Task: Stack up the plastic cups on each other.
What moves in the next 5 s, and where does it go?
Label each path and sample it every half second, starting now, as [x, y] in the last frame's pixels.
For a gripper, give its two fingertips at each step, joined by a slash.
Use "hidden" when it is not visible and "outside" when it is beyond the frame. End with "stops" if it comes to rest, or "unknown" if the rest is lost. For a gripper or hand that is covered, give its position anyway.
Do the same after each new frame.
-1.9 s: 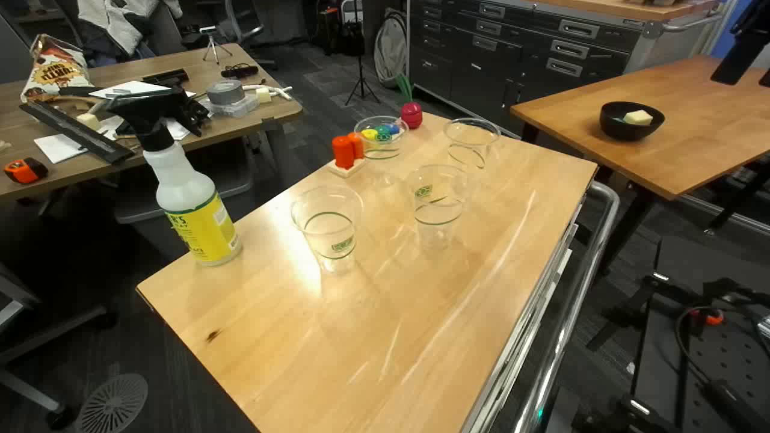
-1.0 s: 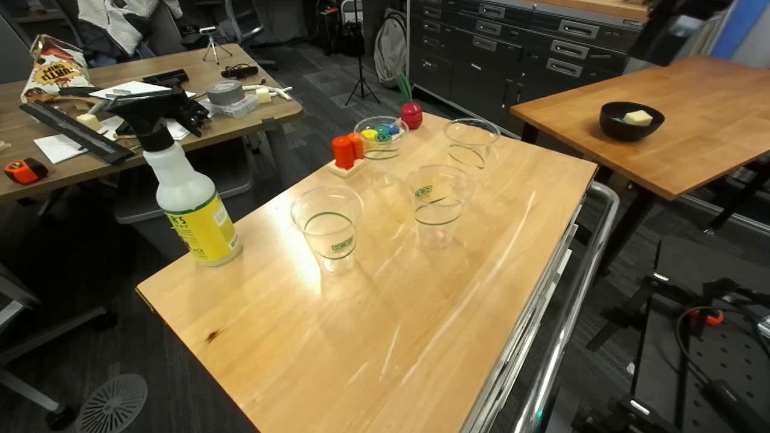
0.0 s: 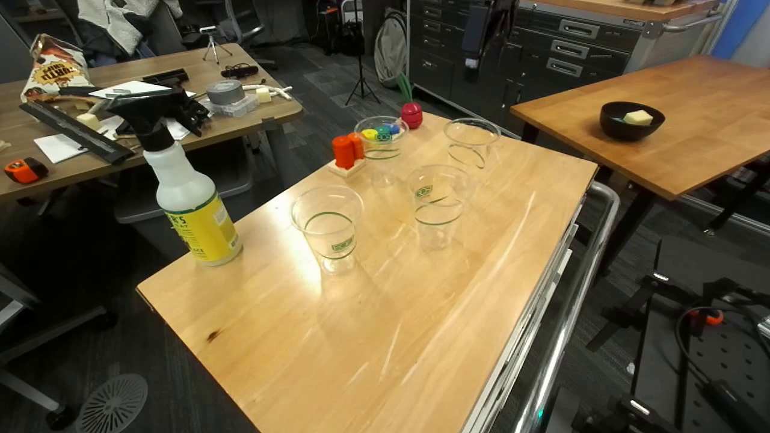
clear plastic cup: [470, 149] [470, 149] [470, 149] [470, 149] [470, 149] [468, 142] [463, 100] [412, 76] [380, 88] [371, 96] [377, 99]
black robot gripper: [470, 79]/[494, 66] [486, 83]/[500, 70] [483, 113]/[494, 97] [475, 127]/[484, 111] [477, 133]/[480, 126] [475, 124]/[477, 120] [472, 76]/[474, 72] [423, 44]/[427, 42] [392, 59]/[397, 57] [383, 69]/[388, 66] [387, 73]/[392, 71]

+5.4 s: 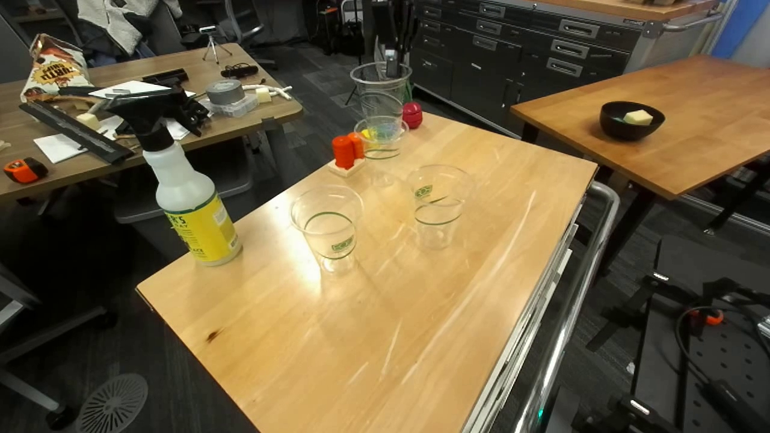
clear plastic cup: [381, 101] [381, 126] [381, 144] [381, 144] [382, 144] [384, 143] [384, 136] [393, 96] [434, 52] [471, 81] [465, 107]
clear plastic cup: [381, 149] [381, 149] [381, 149] [381, 149] [382, 149] [384, 147] [384, 140] [393, 102] [434, 59] [470, 88] [464, 113]
black robot gripper: [391, 77]/[396, 75] [388, 78]/[404, 72] [384, 83]/[409, 75] [381, 102]/[405, 93] [383, 123]/[402, 115] [392, 129]/[399, 124] [393, 121]/[397, 119] [401, 77]/[406, 75] [443, 19]/[446, 17] [475, 48]/[477, 44] [469, 79]/[470, 74]

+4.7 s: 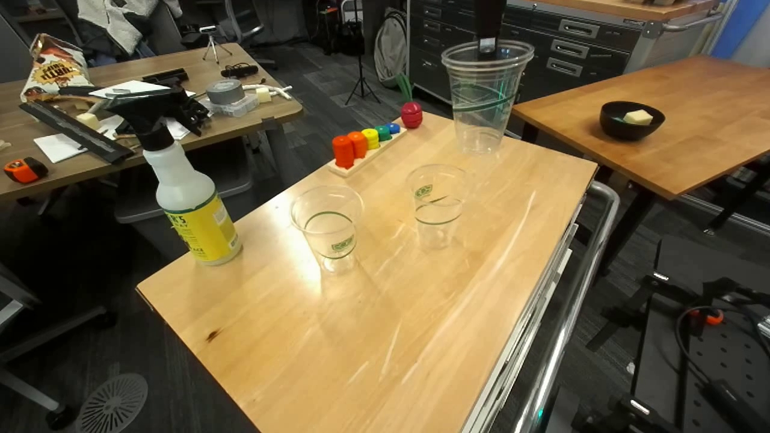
clear plastic cup: [484, 91] [457, 114] [455, 130] [456, 143] [457, 155] [448, 199] [449, 200] stops
clear plastic cup: [482, 97] [456, 120] [454, 136] [455, 148] [456, 160] [446, 202] [448, 203] stops
black robot gripper: [486, 58]/[487, 53] [462, 89]/[463, 83] [458, 109]/[460, 103] [458, 124]/[460, 118] [457, 138]/[460, 132] [455, 140]/[460, 117] [446, 130]/[454, 107] [455, 151]/[460, 127] [460, 167]/[465, 142] [462, 175]/[466, 153] [462, 178]/[464, 165]

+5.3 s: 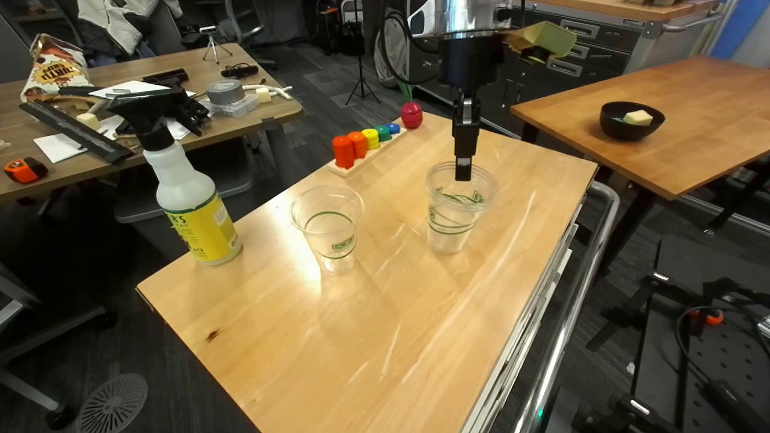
clear plastic cup: [456, 202] [437, 176] [400, 126] [363, 122] [334, 145] [322, 153] [325, 173] [330, 197] [335, 215] stops
clear plastic cup: [455, 206] [436, 180] [400, 132] [364, 128] [335, 151] [323, 159] [326, 179] [331, 202] [335, 220] stops
clear plastic cup: [454, 210] [435, 185] [399, 137] [364, 134] [337, 157] [325, 165] [328, 184] [332, 206] [337, 224] stops
black robot gripper: [462, 180]/[463, 173] [446, 153]/[448, 147] [410, 104]/[414, 99] [374, 98]/[379, 93] [345, 117]/[351, 113] [333, 125]/[339, 121] [334, 144]/[340, 141] [327, 151]/[345, 141] [326, 124]/[360, 108] [337, 83]/[374, 72] outside

